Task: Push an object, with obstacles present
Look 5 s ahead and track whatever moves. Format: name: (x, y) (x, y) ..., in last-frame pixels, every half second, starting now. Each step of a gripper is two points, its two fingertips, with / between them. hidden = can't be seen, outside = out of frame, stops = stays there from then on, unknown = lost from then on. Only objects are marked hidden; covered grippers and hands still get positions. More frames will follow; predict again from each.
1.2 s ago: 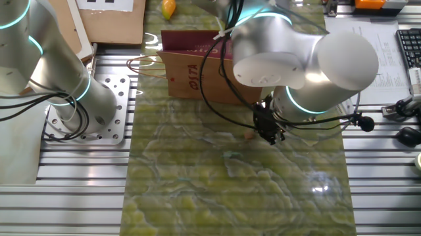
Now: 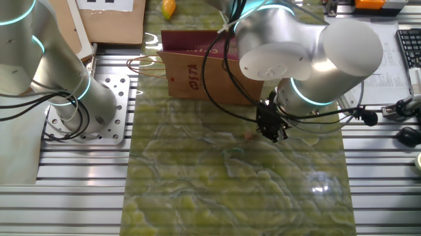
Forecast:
small wooden block: (249, 135) (245, 136) (241, 137) stops
gripper: (259, 133)/(259, 133) (250, 134)/(250, 134) (246, 136)/(246, 136) (242, 136)/(242, 136) (247, 132)/(247, 132) (259, 124)/(259, 124) stops

